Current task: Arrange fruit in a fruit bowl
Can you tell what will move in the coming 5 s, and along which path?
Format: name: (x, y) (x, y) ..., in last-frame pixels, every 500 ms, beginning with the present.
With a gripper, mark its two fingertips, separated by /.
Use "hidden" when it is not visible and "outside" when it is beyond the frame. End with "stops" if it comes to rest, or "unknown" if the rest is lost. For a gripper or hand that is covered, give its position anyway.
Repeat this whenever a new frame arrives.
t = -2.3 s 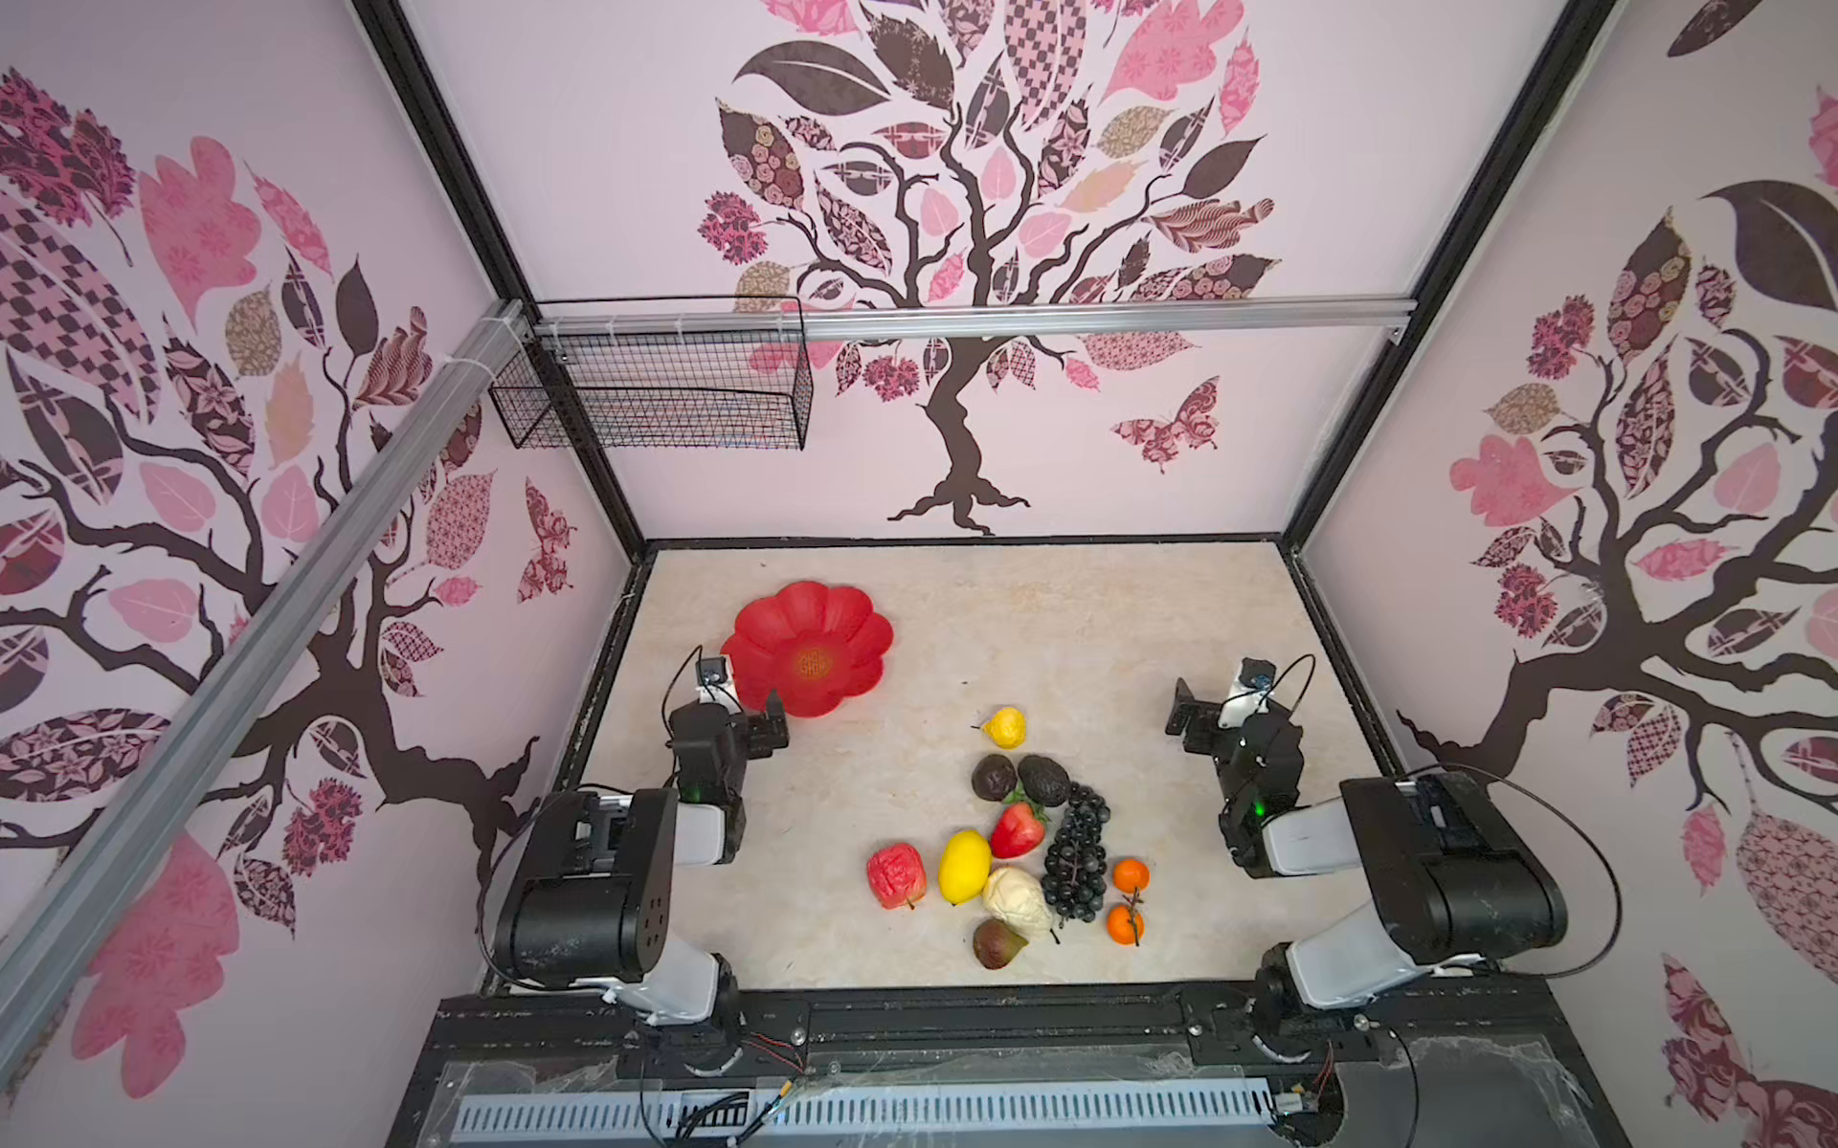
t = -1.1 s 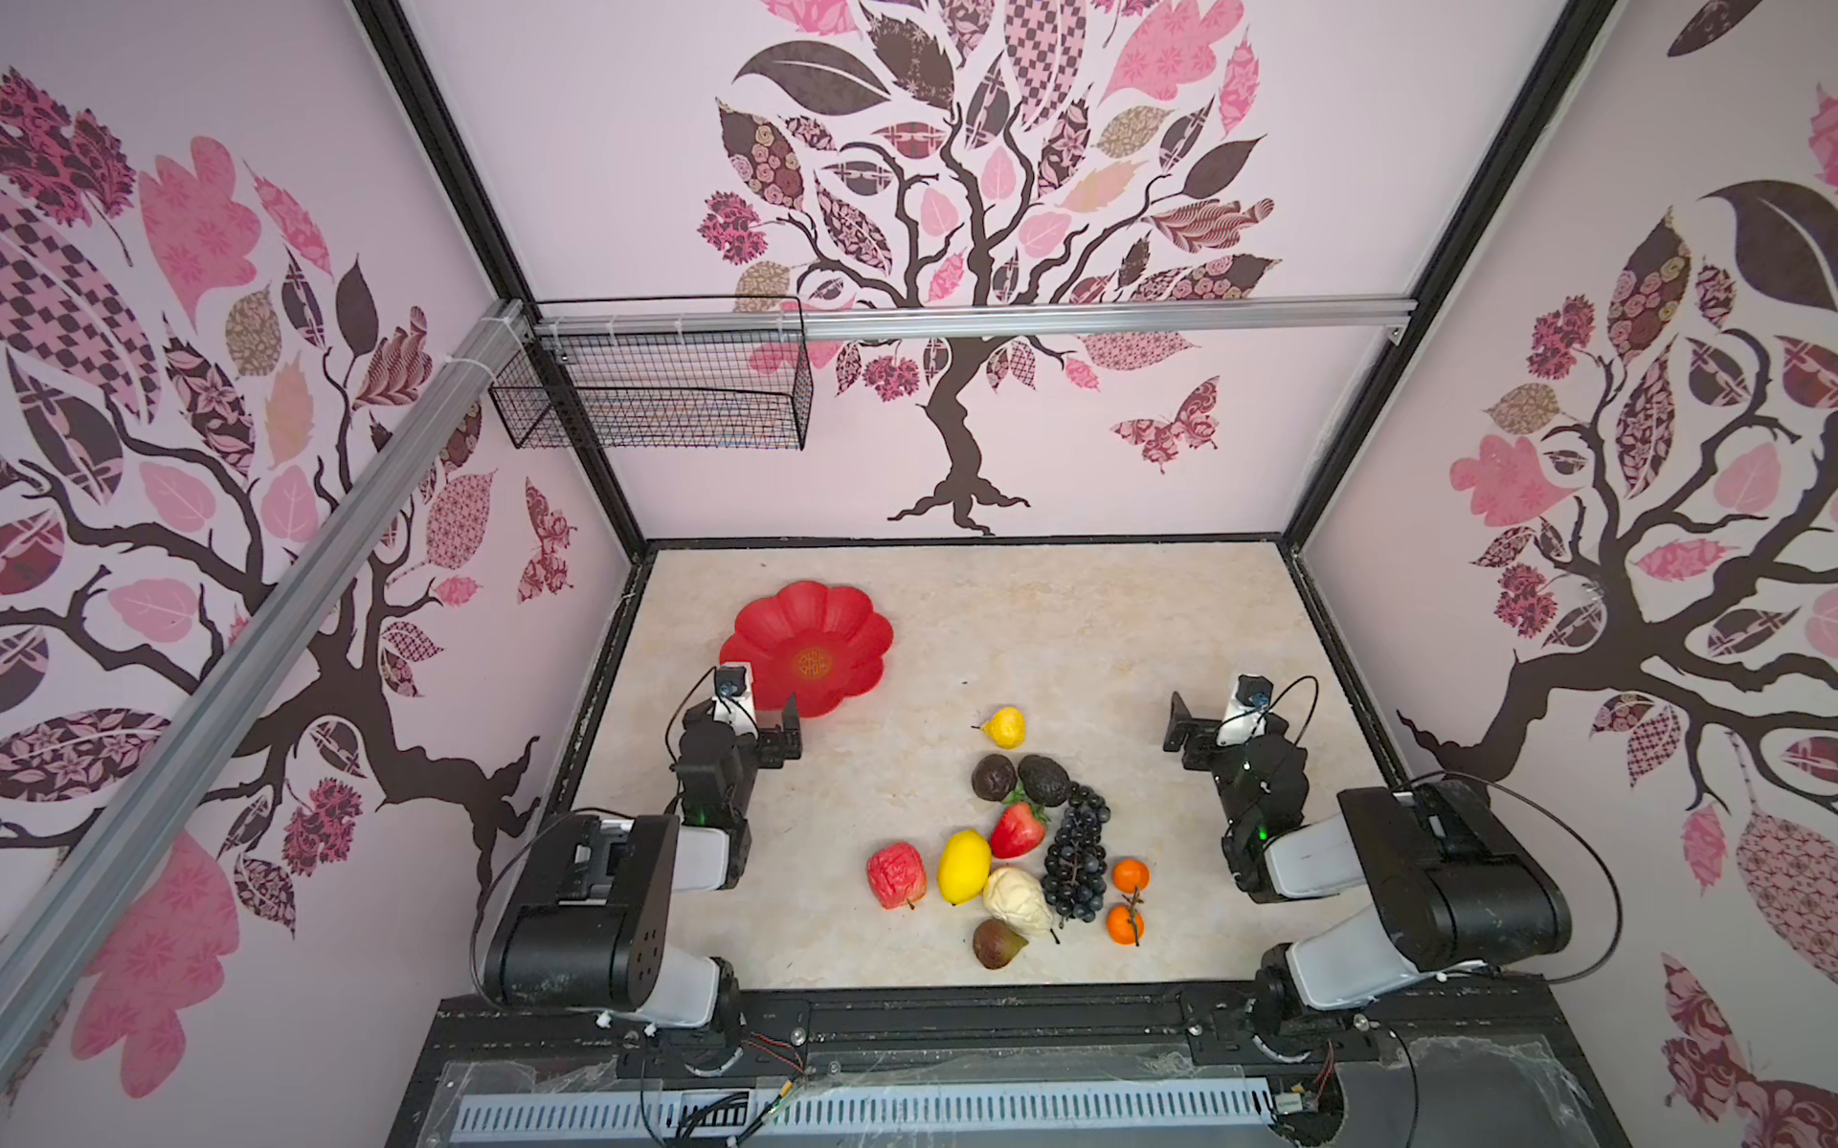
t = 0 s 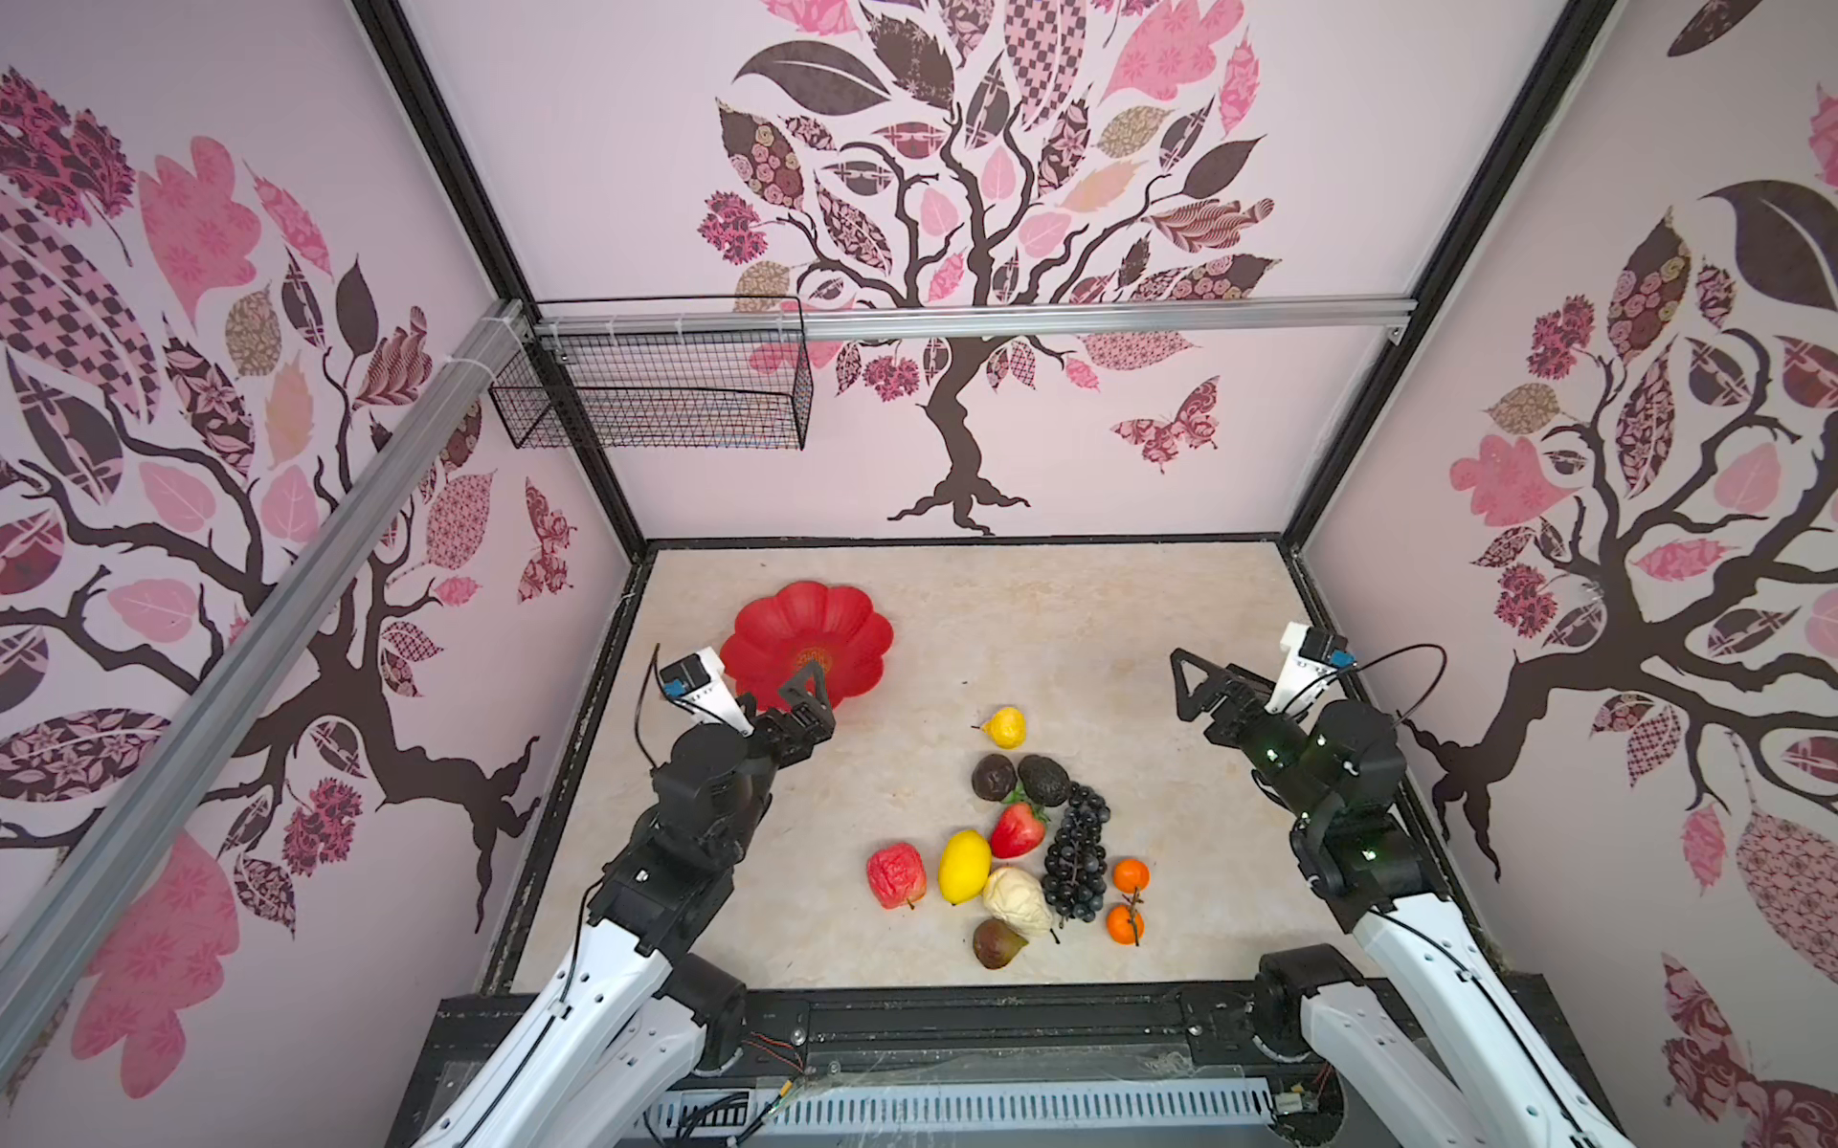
red flower-shaped bowl: (807, 649) (807, 649) (807, 649) (820, 650) (864, 652) (908, 654) (908, 654) (913, 654) (942, 654) (974, 651) (979, 651)
robot's left gripper: (754, 692)/(817, 665) (800, 651)/(866, 626) (837, 646)/(896, 624) (873, 651)/(925, 636) (934, 660)/(986, 651) (979, 681)/(1033, 675) (777, 611)/(831, 579) (802, 645)/(845, 610) (859, 652)/(901, 624) (904, 668)/(949, 645) (865, 666)/(918, 642)
robot's right gripper: (1174, 652)/(1225, 668) (1164, 678)/(1219, 698) (1158, 703)/(1214, 722) (1156, 709)/(1212, 728) (1156, 712)/(1212, 732) (1153, 712)/(1209, 732) (1117, 694)/(1167, 718) (1045, 658)/(1094, 680) (1004, 654)/(1051, 674) (1007, 658)/(1057, 676) (1032, 693)/(1087, 708)

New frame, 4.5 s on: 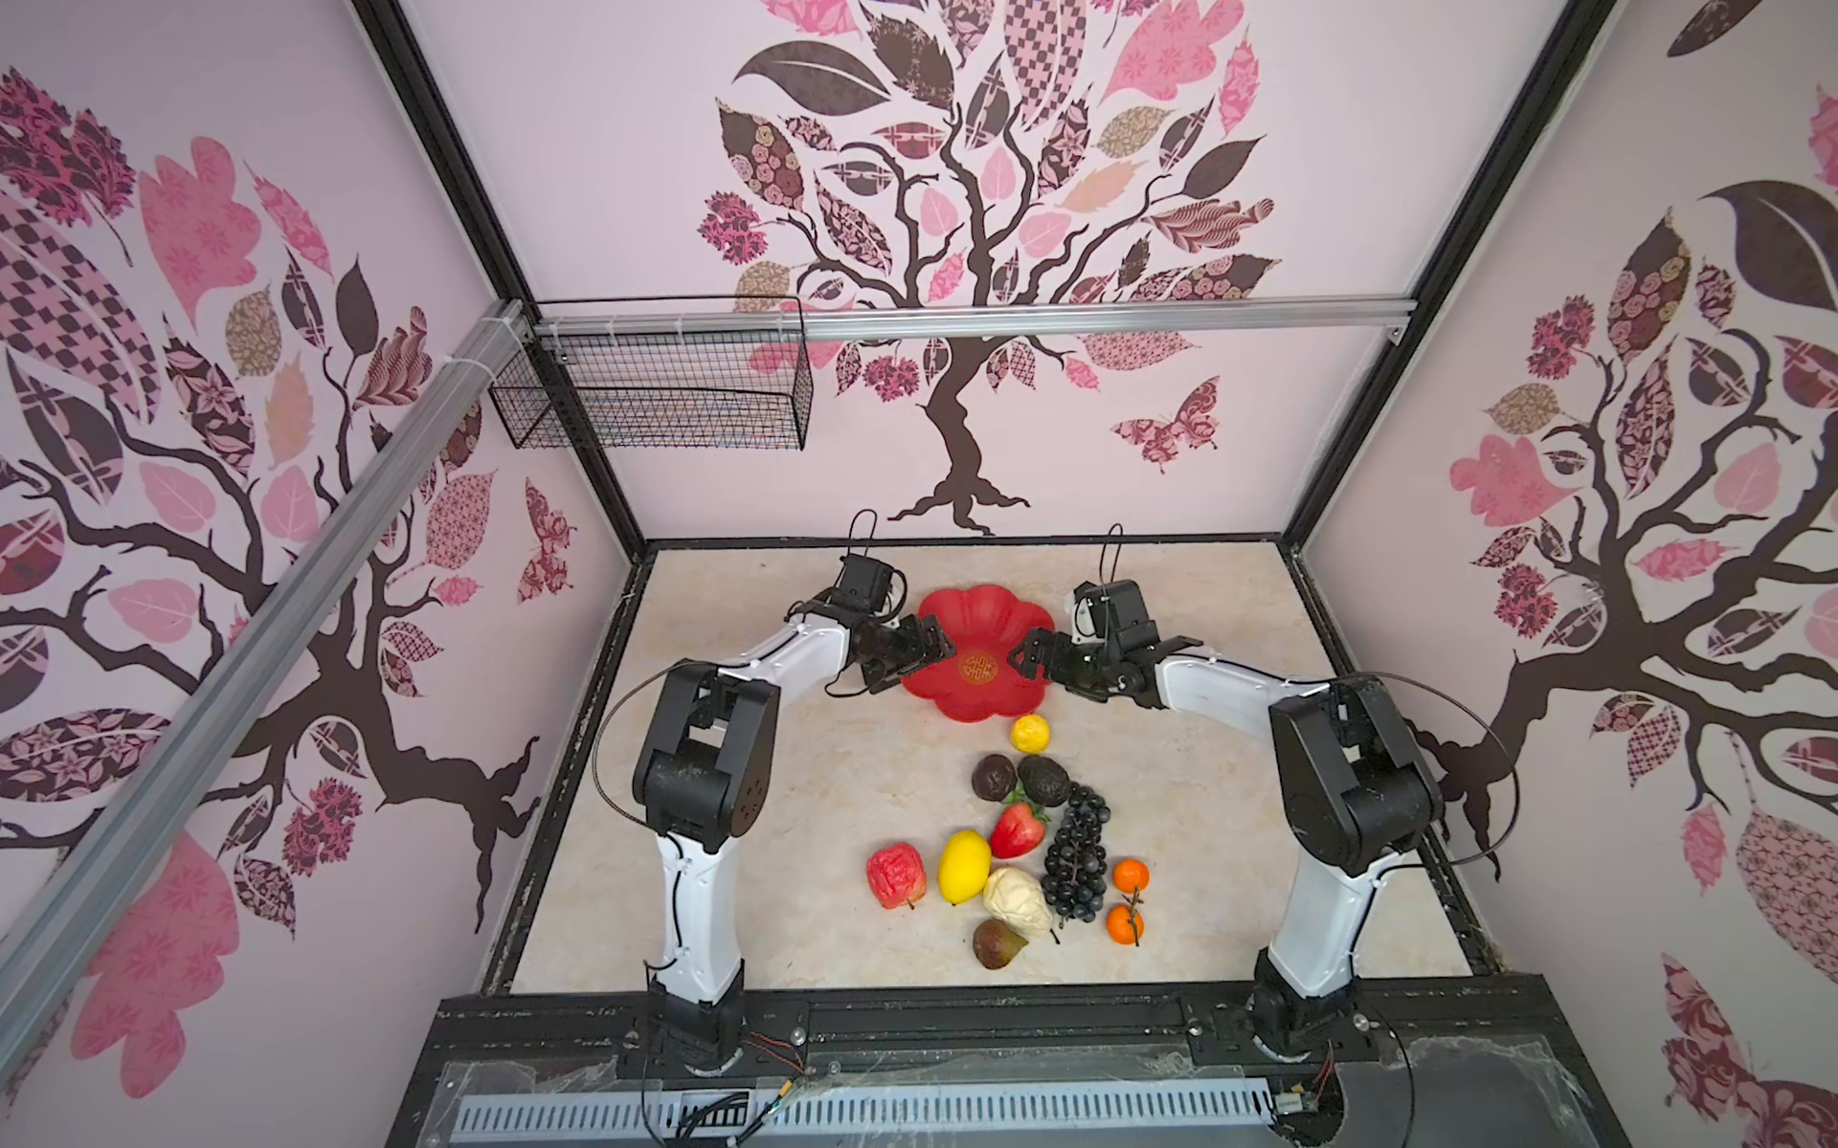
robot's left gripper: (904, 668)/(949, 645) (865, 666)/(918, 642) (817, 736)/(872, 710) (813, 740)/(869, 717) (808, 740)/(866, 718) (806, 739)/(863, 717) (805, 741)/(863, 720) (804, 741)/(862, 719) (803, 740)/(862, 719) (804, 743)/(862, 722) (836, 744)/(886, 719)
robot's right gripper: (1007, 658)/(1057, 676) (1032, 693)/(1087, 708) (1013, 724)/(1066, 724) (1009, 730)/(1058, 723) (1042, 740)/(1092, 732) (1034, 731)/(1091, 726) (1025, 716)/(1088, 712) (1049, 722)/(1106, 719) (1058, 725)/(1102, 724) (1066, 726)/(1102, 725) (1024, 710)/(1057, 700)

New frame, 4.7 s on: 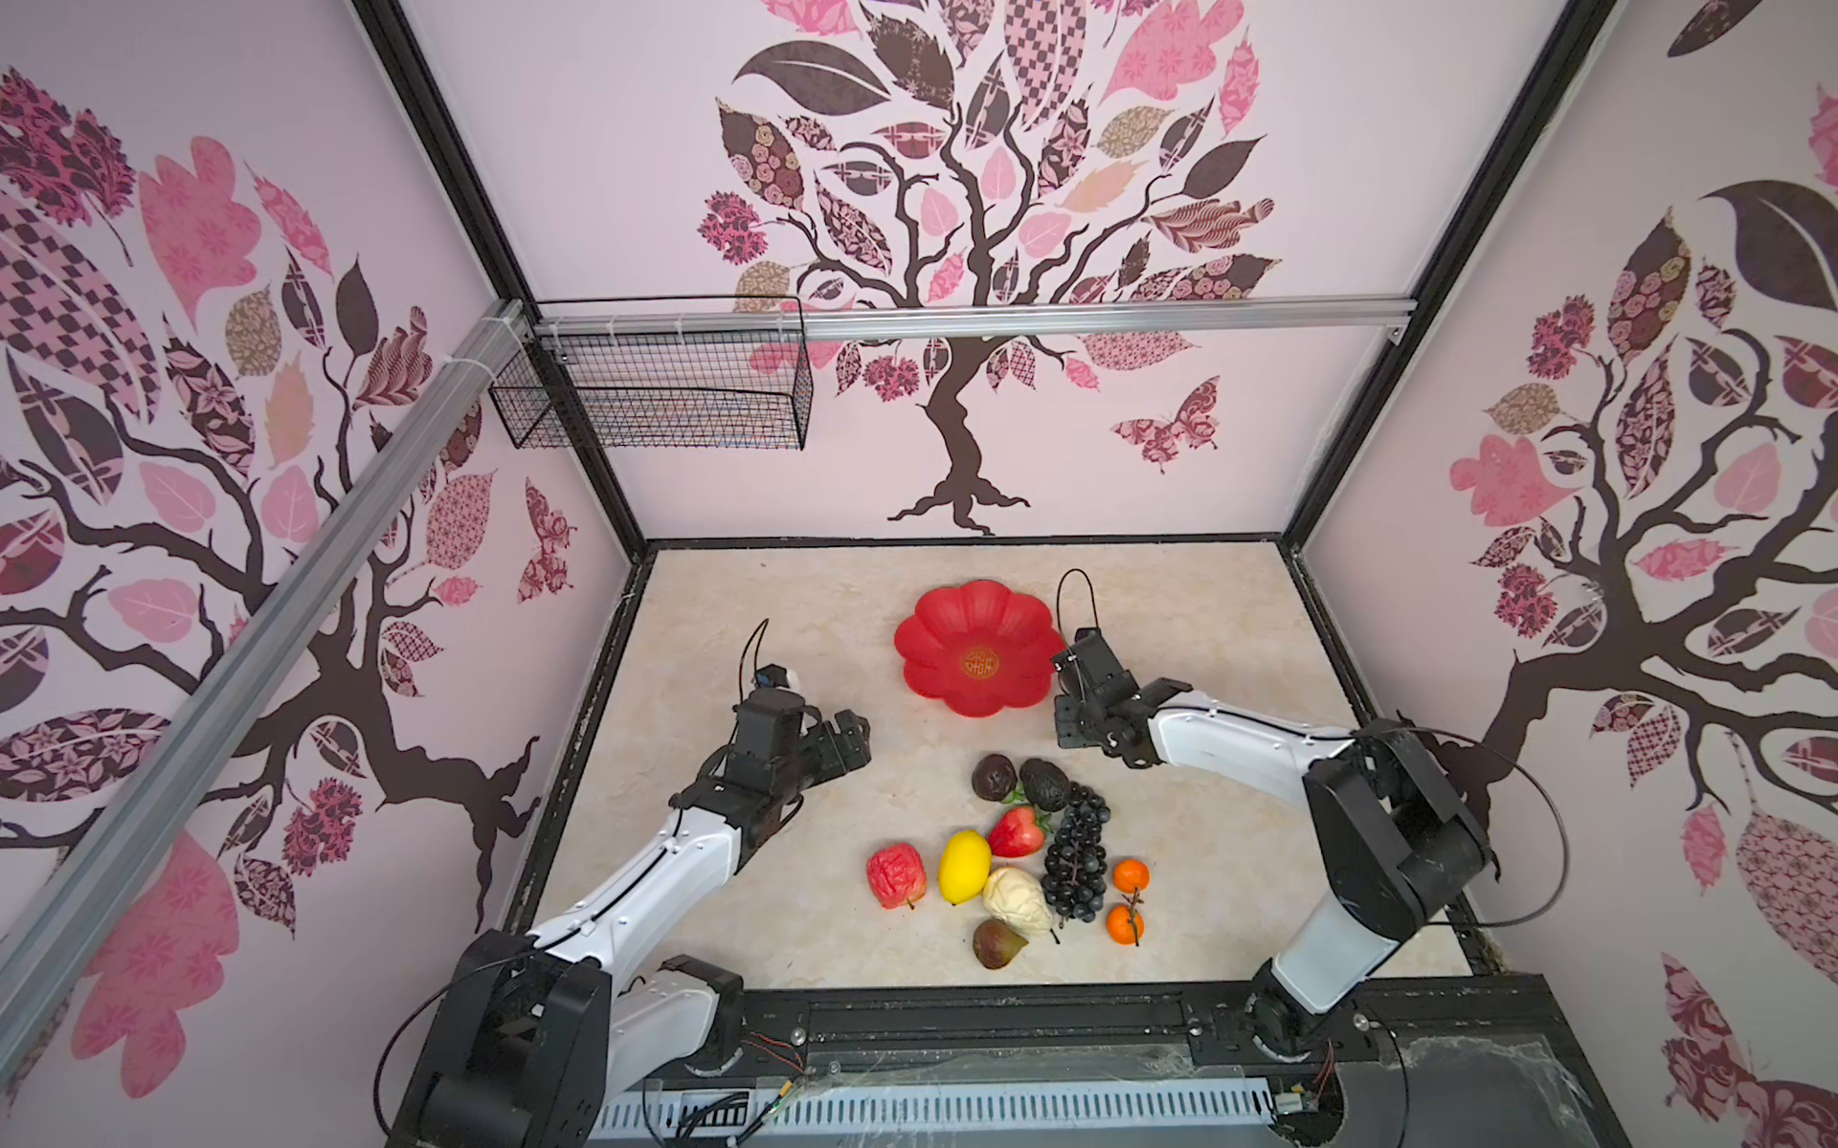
small yellow pear: hidden hidden hidden (990, 758) (984, 761) (983, 763) (975, 739) (962, 678) (960, 634) stops
robot's left gripper: (807, 744)/(865, 723) (864, 723)/(908, 699) (923, 729)/(954, 713) (945, 728)/(966, 717) (957, 725)/(967, 719) (963, 724)/(965, 722) (965, 717)/(965, 716) (952, 625)/(953, 625) (952, 584)/(953, 584) (948, 597)/(949, 597) (962, 587)/(962, 587)
robot's right gripper: (1064, 717)/(1100, 715) (984, 745)/(1013, 726) (969, 776)/(991, 749) (964, 780)/(985, 751) (961, 783)/(982, 753) (959, 786)/(981, 756) (954, 791)/(990, 745) (1009, 748)/(1073, 714) (1059, 767)/(1125, 749) stops

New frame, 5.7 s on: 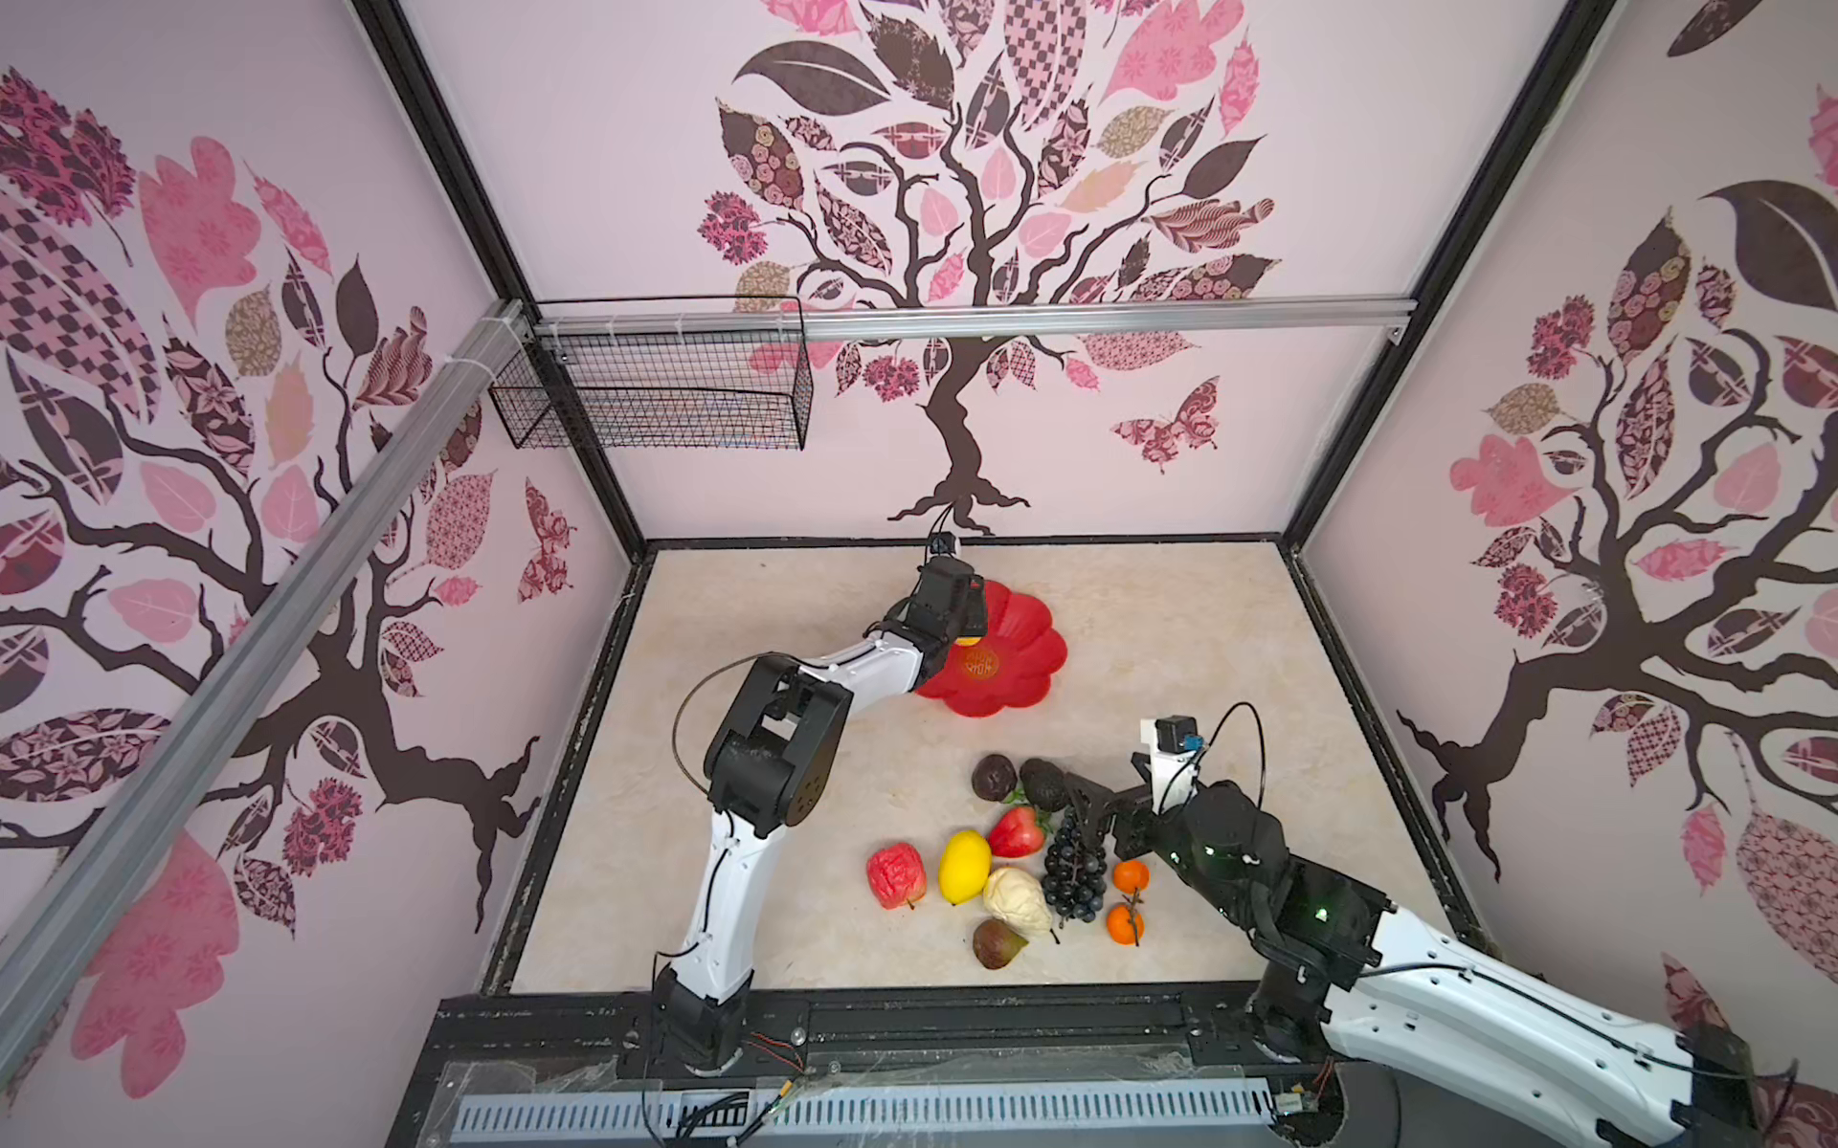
robot's left gripper: (961, 588)/(962, 588) (957, 592)/(960, 592) (948, 597)/(961, 596) (927, 579)/(967, 573) (882, 671)/(924, 659) (825, 745)/(877, 729) (813, 757)/(869, 741) (808, 757)/(865, 741) (809, 759)/(867, 743) (809, 759)/(867, 743) (854, 748)/(905, 730)
robot's right gripper: (1065, 779)/(1130, 759) (1066, 780)/(1131, 760) (1066, 780)/(1131, 760) (1061, 792)/(1129, 772) (1052, 788)/(1118, 774) (1031, 787)/(1087, 773) (1027, 793)/(1073, 778) (1032, 790)/(1073, 776) (1031, 790)/(1071, 777) (1036, 782)/(1072, 770) (1035, 758)/(1069, 747)

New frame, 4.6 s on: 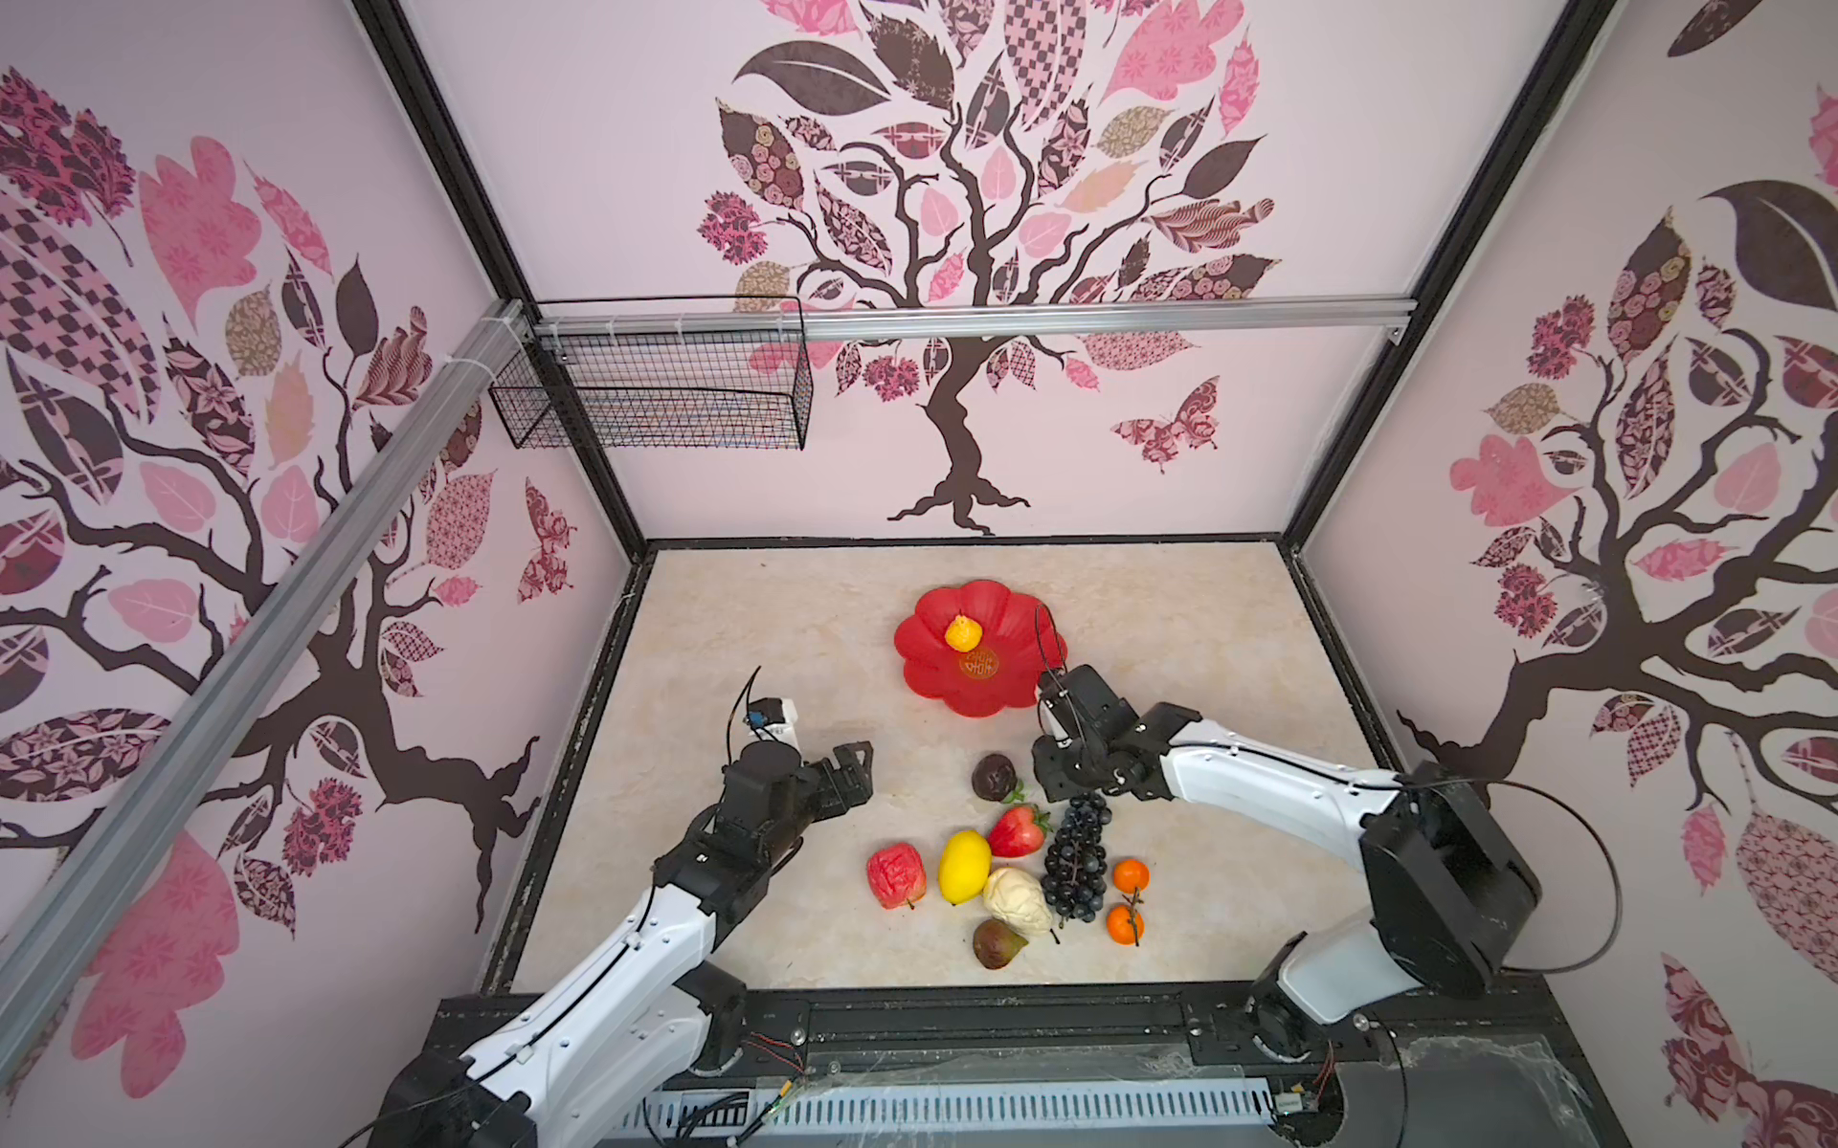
dark avocado: (1054, 763) (1043, 746) (1014, 755) (1002, 752) (1002, 752) (999, 752) (989, 723) (982, 703) hidden hidden hidden
robot's left gripper: (811, 762)/(868, 746) (877, 742)/(926, 725) (936, 743)/(977, 725) (971, 750)/(1009, 734) (987, 751)/(1017, 737) (993, 748)/(1017, 738) (984, 741)/(1008, 734) (972, 656)/(1002, 657) (989, 604)/(1018, 609) stops
robot's right gripper: (1037, 774)/(1073, 763) (1025, 763)/(1057, 750) (999, 778)/(1026, 761) (990, 773)/(1016, 755) (988, 770)/(1014, 752) (987, 770)/(1013, 752) (983, 773)/(1030, 744) (1047, 752)/(1111, 730) (1082, 776)/(1146, 767) stops

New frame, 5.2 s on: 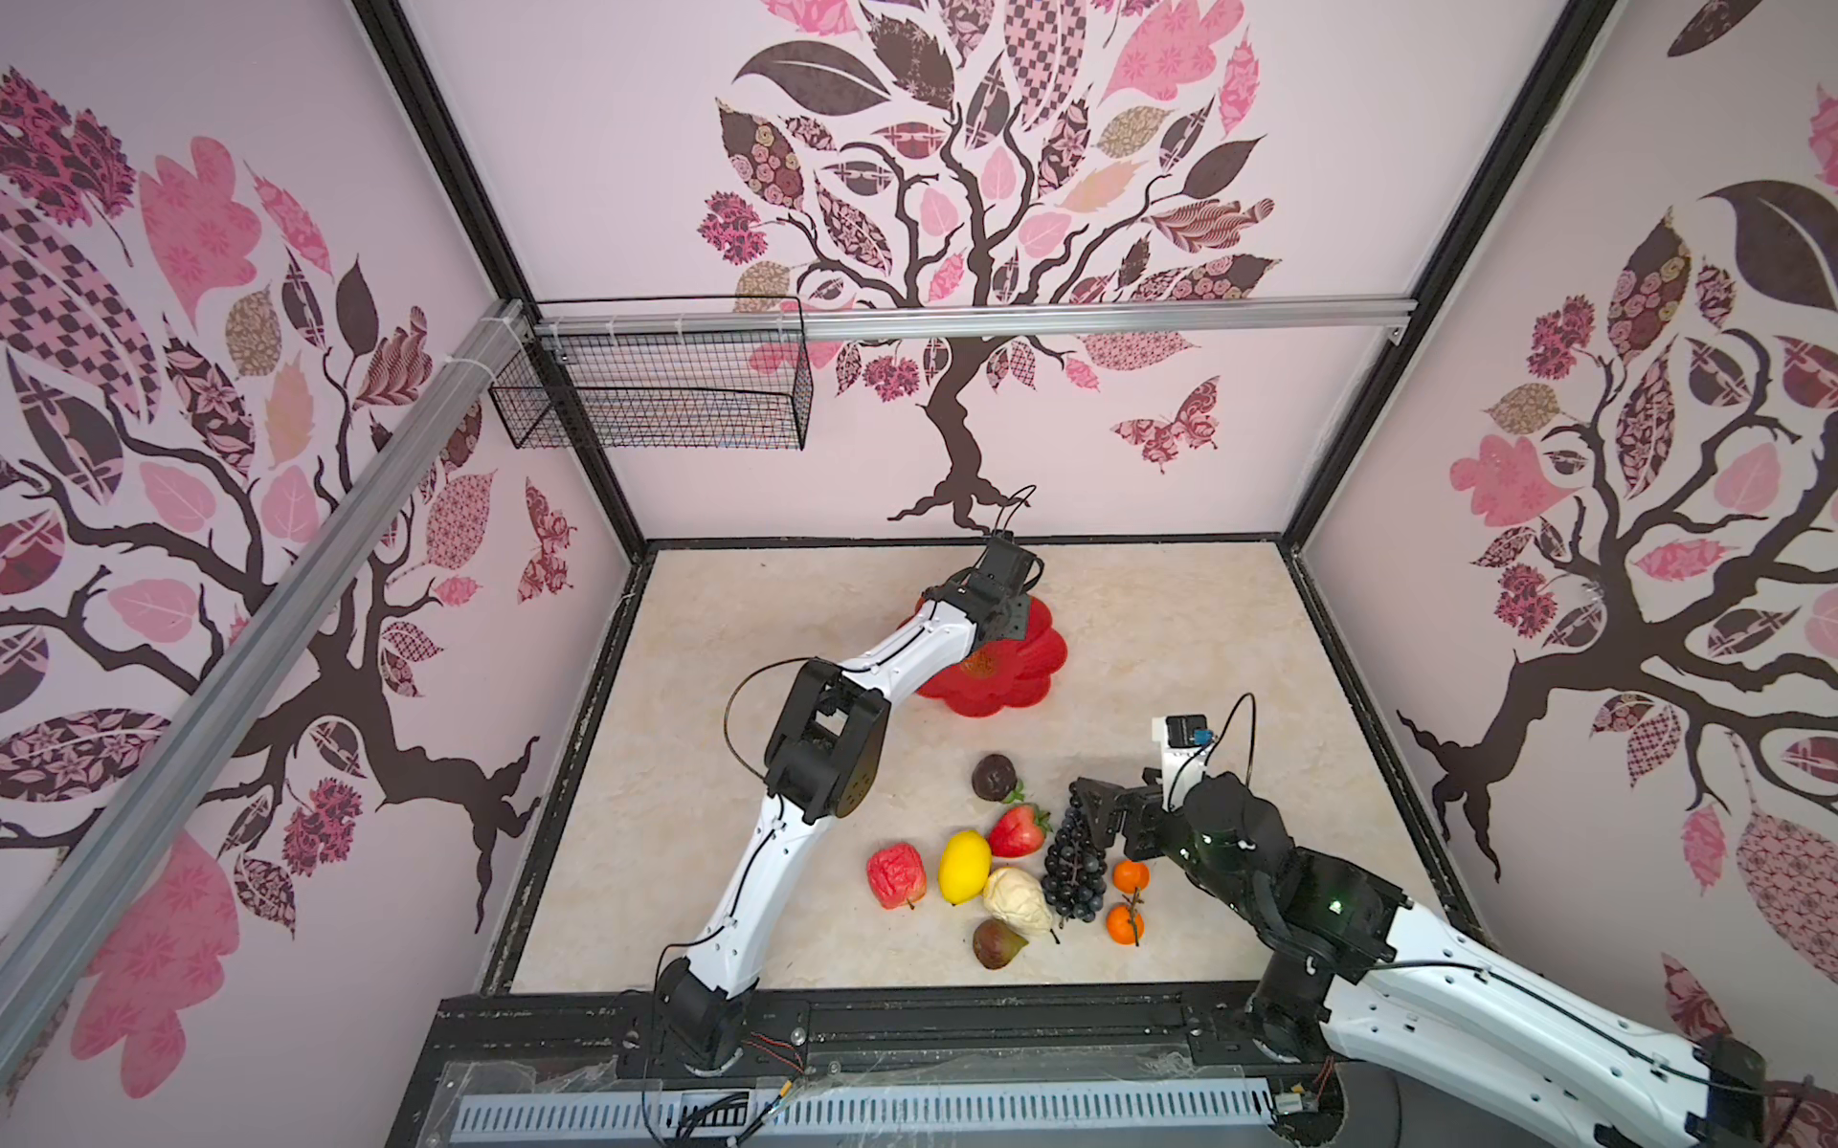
robot's left gripper: (980, 599)/(1008, 603) (976, 604)/(1008, 607) (971, 602)/(1011, 606) (973, 590)/(1018, 593) (923, 594)/(979, 592) (845, 745)/(899, 735) (844, 757)/(897, 750) stops
robot's right gripper: (1077, 783)/(1142, 774) (1077, 783)/(1141, 774) (1075, 785)/(1139, 775) (1075, 787)/(1139, 778) (1089, 780)/(1157, 775) (1106, 826)/(1158, 835) (1089, 853)/(1139, 859) (1046, 811)/(1083, 806) (1040, 808)/(1061, 805) stops

